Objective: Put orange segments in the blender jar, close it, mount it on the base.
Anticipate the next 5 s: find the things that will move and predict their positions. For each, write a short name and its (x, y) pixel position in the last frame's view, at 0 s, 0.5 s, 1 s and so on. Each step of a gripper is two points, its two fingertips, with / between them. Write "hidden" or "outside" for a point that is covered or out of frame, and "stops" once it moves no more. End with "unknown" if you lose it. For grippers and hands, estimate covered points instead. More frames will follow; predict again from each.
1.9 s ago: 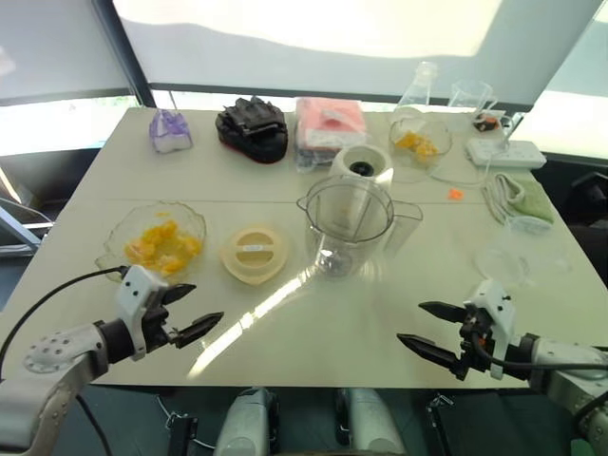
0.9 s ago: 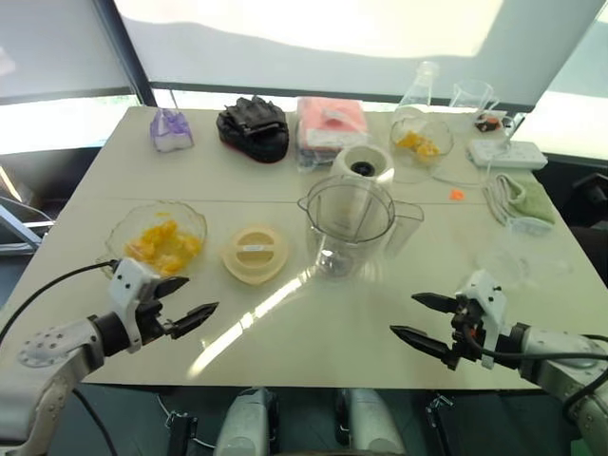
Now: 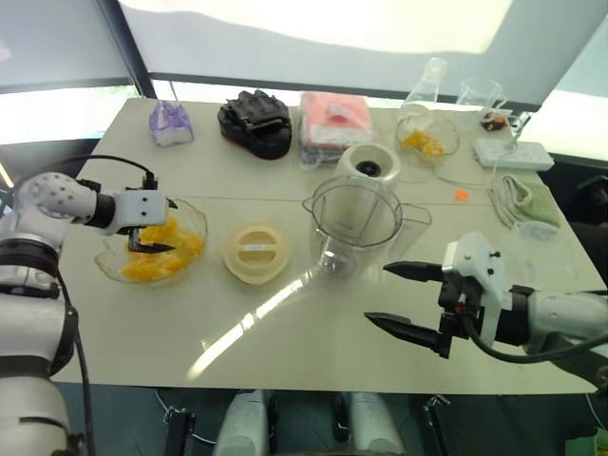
orange segment: (187, 243) (187, 243) (187, 243) (177, 213) (167, 183) (296, 178) (363, 218) (337, 264) (337, 264) (336, 264) (331, 263)
clear plastic measuring jug: (523, 252) (523, 252) (523, 252) (523, 252) (523, 252) (523, 252) (523, 252) (523, 252) (522, 252) (517, 251) (510, 248)
clear blender jar: (357, 226) (357, 226) (357, 226) (357, 226) (357, 226) (357, 226) (357, 226) (357, 226) (353, 227) (348, 227) (344, 226)
left gripper: (178, 208)/(176, 248) (189, 226)/(187, 263) (186, 231)/(183, 257) (176, 209)/(175, 225) (165, 186)/(167, 192) (290, 178)/(293, 187) (365, 179)/(364, 202) (358, 125)/(366, 163) (306, 213)/(321, 250) (313, 215)/(332, 251) (319, 214)/(339, 249)
right gripper: (382, 268)/(363, 313) (370, 276)/(348, 326) (373, 275)/(349, 324) (369, 280)/(347, 327) (365, 286)/(345, 331) (425, 267)/(391, 301) (464, 260)/(419, 284) (492, 265)/(443, 277) (557, 285)/(497, 283) (582, 304)/(533, 302) (582, 279)/(537, 279)

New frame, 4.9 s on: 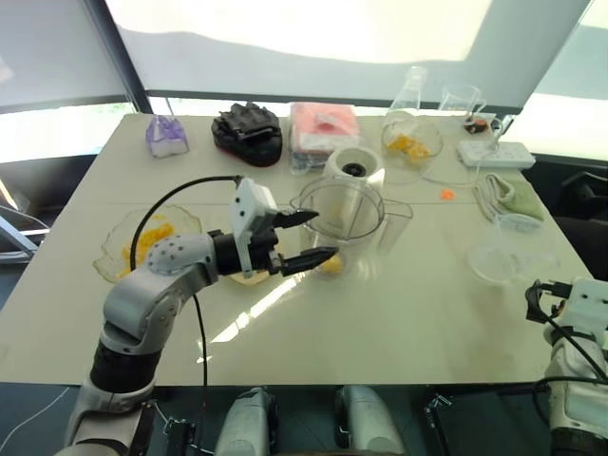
clear plastic measuring jug: (510, 248) (510, 248) (509, 245) (514, 245) (523, 197) (486, 131) (418, 134) (388, 156) (381, 160) (376, 161) (374, 155)
left gripper: (319, 214)/(339, 249) (318, 213)/(338, 248) (314, 214)/(335, 248) (311, 216)/(332, 249) (289, 198)/(310, 230) (265, 177)/(284, 210) (262, 182)/(280, 214) (264, 188)/(282, 219) (266, 187)/(285, 219) stops
right gripper: (584, 281)/(538, 280) (573, 270)/(532, 273) (564, 260)/(530, 262) (555, 253)/(535, 255) (562, 203)/(551, 206) (536, 136)/(526, 141) (466, 114)/(457, 121) (427, 109)/(419, 117) (412, 103)/(407, 110) (401, 97)/(398, 104) (404, 91)/(400, 98)

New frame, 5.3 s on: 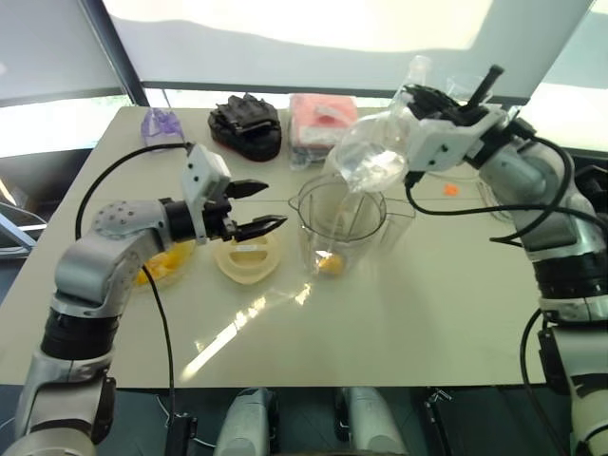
clear plastic measuring jug: (371, 151) (452, 149) (541, 193) (524, 242) (520, 244) (523, 248) (528, 251) stops
beige blender lid: (249, 256) (249, 256) (249, 256) (249, 256) (249, 256) (251, 255) (254, 254) (256, 254) (256, 254) (256, 256) (274, 246)
left gripper: (269, 185)/(288, 218) (282, 186)/(298, 221) (295, 192)/(308, 227) (299, 203)/(313, 239) (295, 203)/(312, 237) (276, 205)/(290, 238) (251, 207)/(264, 238) (247, 214)/(255, 243) (257, 227)/(257, 256) (263, 241)/(261, 263) (285, 233)/(286, 247)
right gripper: (409, 86)/(404, 93) (499, 153)/(489, 158) (578, 209)/(567, 212) (557, 249)/(545, 251) (551, 251)/(532, 253) (553, 273)/(512, 271) (542, 295)/(493, 293) (488, 313)/(445, 325) (450, 276)/(411, 300) (438, 264)/(398, 288) (437, 260)/(397, 281)

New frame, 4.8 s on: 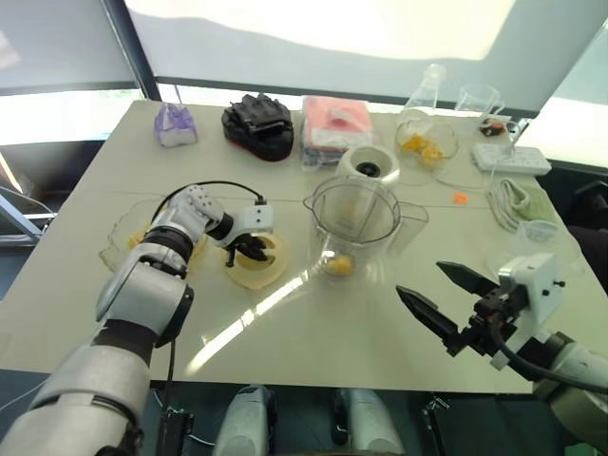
beige blender lid: (256, 259) (302, 226) (349, 192) (366, 187) (351, 209) (351, 212) (351, 215) stops
left gripper: (266, 247)/(267, 259) (313, 212)/(313, 228) (360, 177)/(360, 196) (380, 173)/(379, 193) (367, 199)/(364, 216) (366, 201)/(363, 218) (366, 203)/(363, 220) (365, 205)/(364, 221) (366, 208)/(368, 221) (366, 205)/(370, 225) (392, 149)/(396, 168)
right gripper: (436, 263)/(396, 286) (438, 255)/(398, 275) (440, 246)/(399, 263) (443, 240)/(401, 254) (438, 237)/(397, 249) (427, 236)/(393, 244) (415, 234)/(389, 239) (406, 236)/(388, 240) (403, 240)/(390, 243) (400, 241)/(389, 243) (403, 234)/(392, 237)

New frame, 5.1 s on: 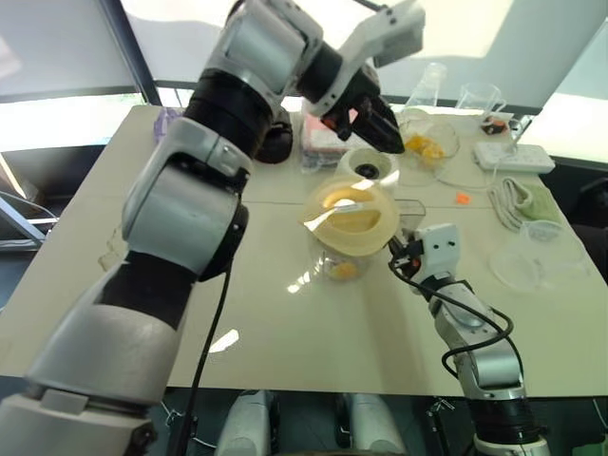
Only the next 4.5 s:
orange segment: (344, 271) (366, 258) (411, 190) (406, 141) (374, 152) (367, 159) stops
beige blender lid: (352, 217) (383, 194) (455, 87) (448, 12) (399, 46) (388, 53) (392, 60) (387, 70) (387, 69) (389, 64)
clear blender jar: (355, 233) (383, 216) (445, 133) (429, 80) (389, 103) (378, 108) (384, 112) stops
left gripper: (398, 135)/(403, 153) (300, 130)/(312, 146) (270, 179)/(285, 191) (285, 191)/(302, 207) (282, 205)/(299, 222) (282, 205)/(299, 222) (283, 204)/(300, 221) (284, 206)/(301, 223) (283, 210)/(300, 226) (284, 211)/(301, 228)
right gripper: (404, 233)/(393, 236) (434, 220)/(423, 224) (503, 144)/(491, 149) (486, 85)/(475, 90) (439, 100)/(429, 104) (429, 106)/(420, 110) (433, 110)/(424, 114) (431, 116)/(419, 120) (444, 123)/(419, 127) (450, 140)/(412, 143)

